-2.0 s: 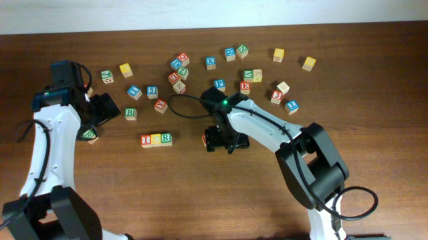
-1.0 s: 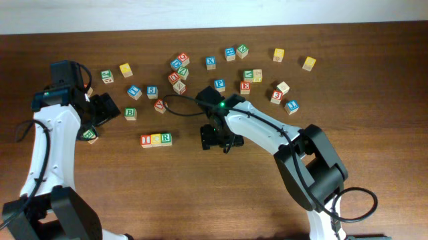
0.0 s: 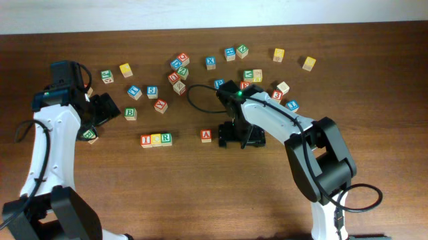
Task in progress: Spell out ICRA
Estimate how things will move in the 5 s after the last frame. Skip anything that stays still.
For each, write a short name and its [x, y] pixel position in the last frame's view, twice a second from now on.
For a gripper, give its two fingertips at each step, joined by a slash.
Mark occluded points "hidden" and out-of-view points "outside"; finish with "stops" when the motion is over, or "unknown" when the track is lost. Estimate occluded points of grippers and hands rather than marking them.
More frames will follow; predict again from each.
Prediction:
red letter A block: [206, 136] [206, 136] [206, 136] [206, 136] [203, 137] [195, 139] stops
robot's right gripper: [227, 147]/[252, 147] [231, 145]/[249, 145] [230, 144]/[247, 144] [228, 137]/[242, 137] [203, 139]/[217, 137] [202, 140]/[215, 138] [202, 141]/[216, 139] [202, 141]/[216, 139] [203, 142]/[217, 140] [205, 141]/[219, 139] [212, 142]/[228, 139]

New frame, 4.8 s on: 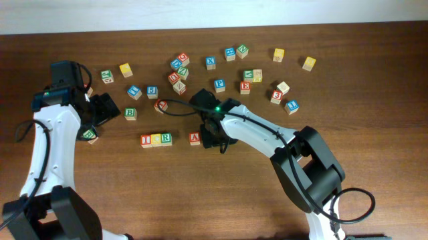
red letter A block: [195, 139] [195, 139] [195, 139] [195, 139] [195, 139] [195, 139] [195, 139] [195, 139] [195, 139] [187, 139] [177, 140]
robot's right gripper: [210, 142]/[224, 140] [213, 142]/[228, 139] [214, 141]/[230, 139] [218, 141]/[229, 140] [219, 139]/[234, 139] [217, 143]/[232, 142] [214, 142]/[231, 142] [213, 142]/[230, 142] [206, 142]/[223, 141] [192, 141]/[209, 141] [183, 140]/[199, 141]

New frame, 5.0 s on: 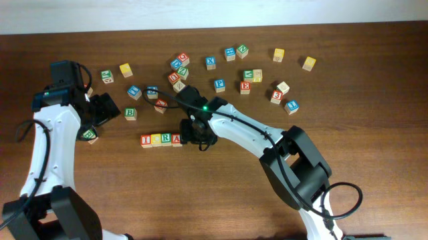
robot's right gripper: [183, 140]/[199, 141] [183, 141]/[199, 142] [187, 145]/[204, 146] [189, 157]/[206, 157] [192, 156]/[199, 156] [190, 155]/[190, 155] [179, 155]/[179, 155] [176, 152]/[177, 152] [175, 151]/[175, 151] [174, 150]/[175, 150] [179, 154]/[179, 154]

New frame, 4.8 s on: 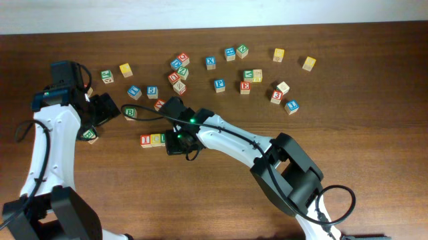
robot's left gripper: [82, 132]/[112, 114] [82, 132]/[112, 114] [82, 132]/[112, 114] [82, 132]/[112, 114] [82, 132]/[112, 114] [82, 132]/[112, 114] [87, 122]/[115, 104] [114, 135]/[114, 135] [123, 138]/[123, 138] [131, 140]/[131, 140] [133, 142]/[133, 142]
robot's right gripper: [174, 150]/[174, 150] [205, 150]/[205, 150] [252, 128]/[252, 128] [284, 109]/[311, 121] stops

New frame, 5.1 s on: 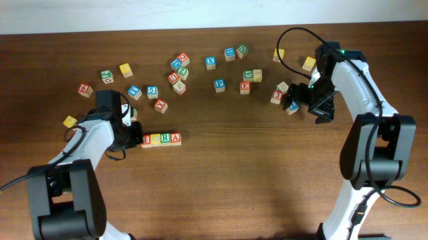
red letter A block: [176, 139] [185, 140] [195, 140] [202, 140] stops
red letter I block: [146, 141] [155, 141] [165, 141] [173, 141] stops
yellow letter C block: [156, 140] [165, 140] [175, 140] [183, 140] stops
green letter R block: [166, 139] [175, 140] [184, 140] [192, 140] stops
robot's left gripper: [135, 142]/[135, 142] [144, 140]/[144, 140] [156, 139]/[156, 139] [162, 139]/[162, 139] [143, 138]/[146, 138] [126, 140]/[156, 137] [126, 140]/[156, 137] [126, 140]/[156, 137] [122, 130]/[153, 127] [101, 109]/[138, 104] [99, 109]/[137, 103]

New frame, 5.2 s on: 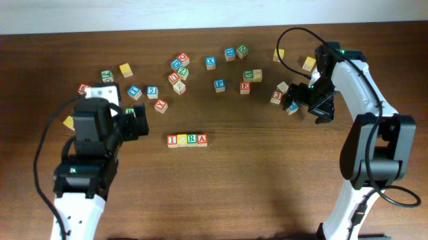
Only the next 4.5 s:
robot's left gripper: [100, 114]/[138, 108] [104, 146]/[141, 141] [101, 157]/[139, 151] [97, 159]/[135, 154] [98, 163]/[136, 158] [91, 158]/[131, 152] [65, 148]/[112, 143] [64, 147]/[111, 143] [86, 144]/[127, 140] [98, 147]/[135, 142]

